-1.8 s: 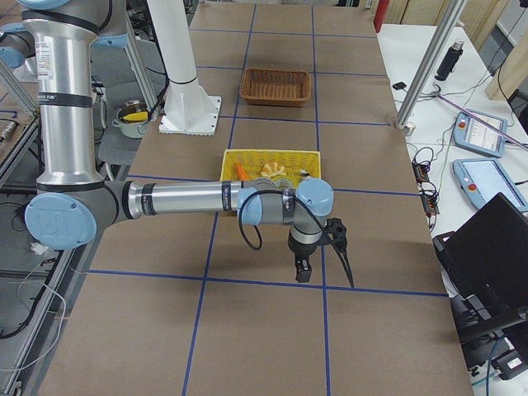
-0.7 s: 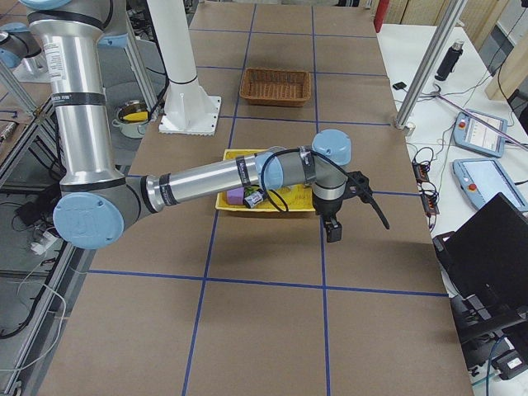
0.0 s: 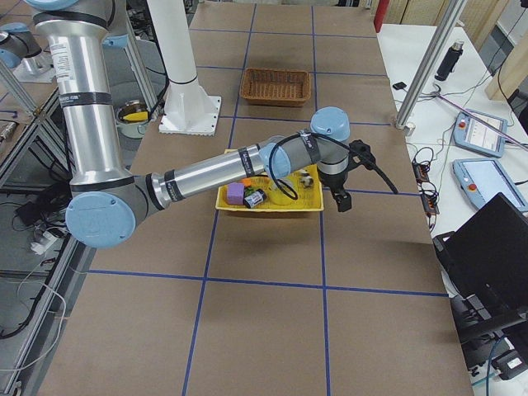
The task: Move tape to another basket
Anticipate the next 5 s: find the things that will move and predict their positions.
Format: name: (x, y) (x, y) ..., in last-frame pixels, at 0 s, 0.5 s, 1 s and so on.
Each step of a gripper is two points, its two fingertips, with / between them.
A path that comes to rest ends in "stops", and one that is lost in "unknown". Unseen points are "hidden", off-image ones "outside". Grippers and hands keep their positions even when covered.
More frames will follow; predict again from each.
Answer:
yellow tape roll: (282, 191) (282, 191) (282, 191) (282, 191) (283, 191) (287, 184) (301, 156) (316, 128) (328, 101) (323, 80) (318, 63)
robot's left gripper: outside outside/(319, 4) outside/(318, 6) outside/(318, 7) outside/(317, 7) outside/(317, 7) outside/(318, 7) (332, 11)/(327, 17) (327, 31)/(323, 29) (313, 42)/(308, 36) (307, 49)/(301, 42)
robot's right gripper: (327, 185)/(341, 207) (310, 166)/(323, 185) (293, 177)/(305, 194) (286, 186)/(298, 201) (286, 195)/(290, 201) (297, 192)/(300, 195) (323, 170)/(326, 174) (334, 134)/(335, 138) (331, 107)/(332, 111) (326, 82)/(327, 86) (319, 70)/(320, 74)

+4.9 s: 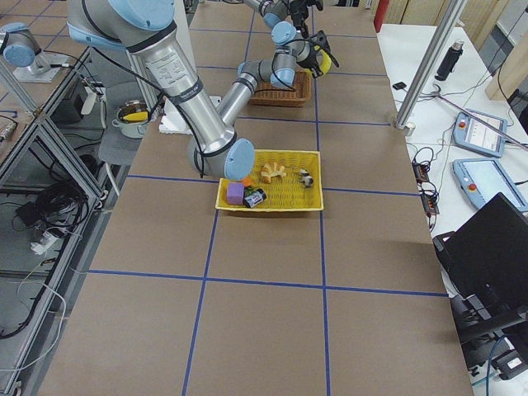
yellow tape roll: (318, 63) (313, 62) (307, 61) (304, 60) (304, 59) hidden hidden (293, 70) (290, 77) (288, 84) (289, 85)
robot's left gripper: (307, 48)/(301, 42) (306, 49)/(300, 42) (306, 50)/(300, 43) (305, 51)/(299, 44) (303, 52)/(300, 48) (304, 53)/(301, 49) (304, 56)/(301, 53) (296, 61)/(296, 57) (289, 75)/(289, 71) (291, 80)/(290, 77) (298, 72)/(296, 68)
robot's right gripper: (320, 71)/(322, 74) (310, 66)/(312, 70) (305, 66)/(307, 70) (305, 65)/(307, 69) (305, 64)/(307, 69) (296, 56)/(304, 72) (313, 78)/(318, 96) (339, 131)/(348, 146) (337, 173)/(351, 192) (334, 182)/(348, 202) (334, 184)/(348, 204)

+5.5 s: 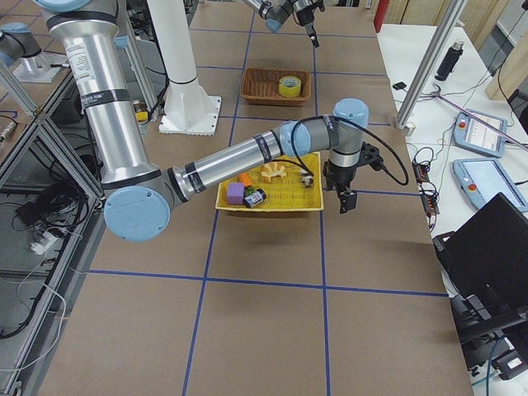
robot's left gripper: (318, 48)/(316, 46) (329, 25)/(326, 32) outside/(319, 9) outside/(304, 1) outside/(295, 0) outside outside/(292, 3) stops
robot's right gripper: (330, 191)/(343, 212) (322, 207)/(333, 230) (309, 233)/(315, 259) (293, 257)/(295, 285) stops

